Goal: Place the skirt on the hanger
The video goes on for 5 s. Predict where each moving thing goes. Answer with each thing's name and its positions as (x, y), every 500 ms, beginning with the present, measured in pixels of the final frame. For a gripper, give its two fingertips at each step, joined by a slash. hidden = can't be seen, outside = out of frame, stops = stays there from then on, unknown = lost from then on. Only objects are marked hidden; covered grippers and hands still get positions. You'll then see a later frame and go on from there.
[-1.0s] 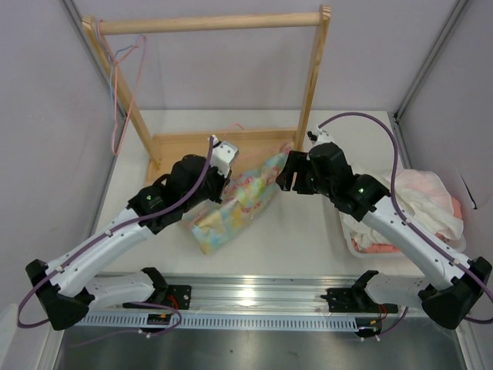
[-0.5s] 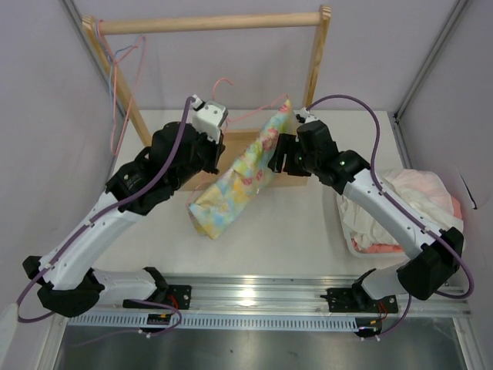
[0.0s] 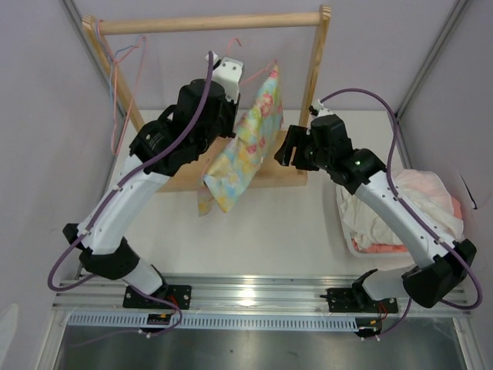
pastel floral skirt: (243, 146) (249, 125) (249, 108) (252, 110) (254, 119) (241, 125) (252, 129) (251, 124) (253, 114) (268, 114) (291, 116)
pink wire hanger: (236, 107) (242, 86) (243, 70) (247, 77) (249, 84) (242, 88) (248, 86) (252, 83) (255, 80) (272, 80) (300, 80)
robot's left gripper: (231, 112)/(231, 112) (236, 90)/(236, 90) (236, 71)/(236, 71) (244, 78)/(244, 78) (245, 86)/(248, 87) (229, 83)/(246, 87) (200, 98)/(221, 101) (178, 125)/(198, 128) (187, 137)/(206, 140) (188, 141)/(207, 144) (192, 142)/(211, 145)
robot's right gripper: (276, 156)/(295, 159) (293, 152)/(311, 155) (296, 155)/(315, 158) (296, 161)/(315, 164) (296, 162)/(314, 165) (296, 163)/(314, 165) (274, 127)/(294, 126) (236, 68)/(259, 63) (241, 59)/(249, 57) (263, 52)/(265, 51) (302, 48)/(304, 47)

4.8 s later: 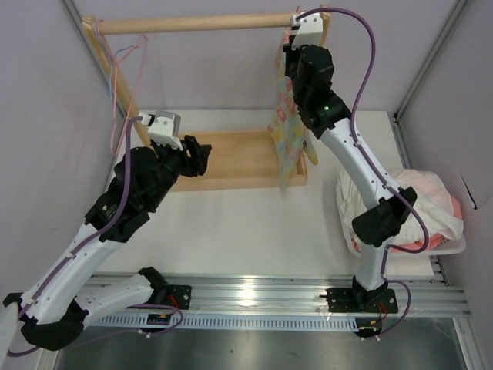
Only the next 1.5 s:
pastel floral skirt: (293, 113) (288, 123) (290, 120) (291, 117)
robot's left gripper: (191, 141)/(210, 145) (192, 144)/(211, 148) (189, 151)/(207, 155) (190, 174)/(207, 178)
robot's right gripper: (295, 47)/(297, 47) (284, 54)/(314, 51) (326, 112)/(359, 116) (322, 181)/(351, 186)

